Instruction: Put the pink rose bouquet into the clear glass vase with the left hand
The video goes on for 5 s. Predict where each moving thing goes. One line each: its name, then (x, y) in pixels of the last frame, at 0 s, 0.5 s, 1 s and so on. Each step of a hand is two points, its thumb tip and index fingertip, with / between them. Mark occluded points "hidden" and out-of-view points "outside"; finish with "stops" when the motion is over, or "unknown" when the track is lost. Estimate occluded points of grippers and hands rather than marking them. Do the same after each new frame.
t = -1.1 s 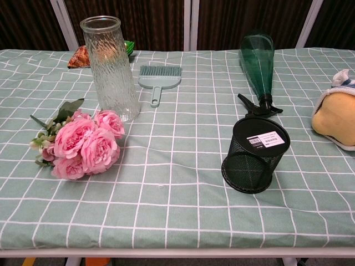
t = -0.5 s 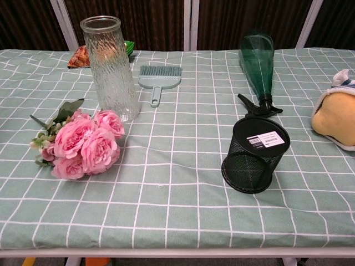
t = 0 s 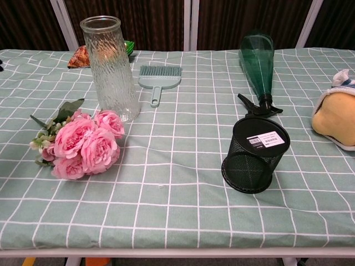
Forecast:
pink rose bouquet: (79, 141) (79, 141) (79, 141) (77, 142) (74, 144) (55, 143) (19, 101) hidden hidden (62, 2) (93, 2)
left robot hand: (0, 122)/(3, 70) (24, 153)/(69, 83) (56, 171)/(107, 103) (71, 176)/(119, 115) (78, 178)/(122, 125) (80, 159)/(107, 127) (36, 112)/(55, 90) outside outside outside outside

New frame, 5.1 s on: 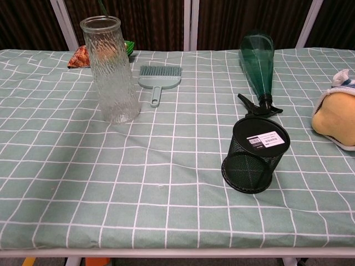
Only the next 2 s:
pink rose bouquet: (100, 2) (84, 2) (88, 7) (91, 10) (91, 10)

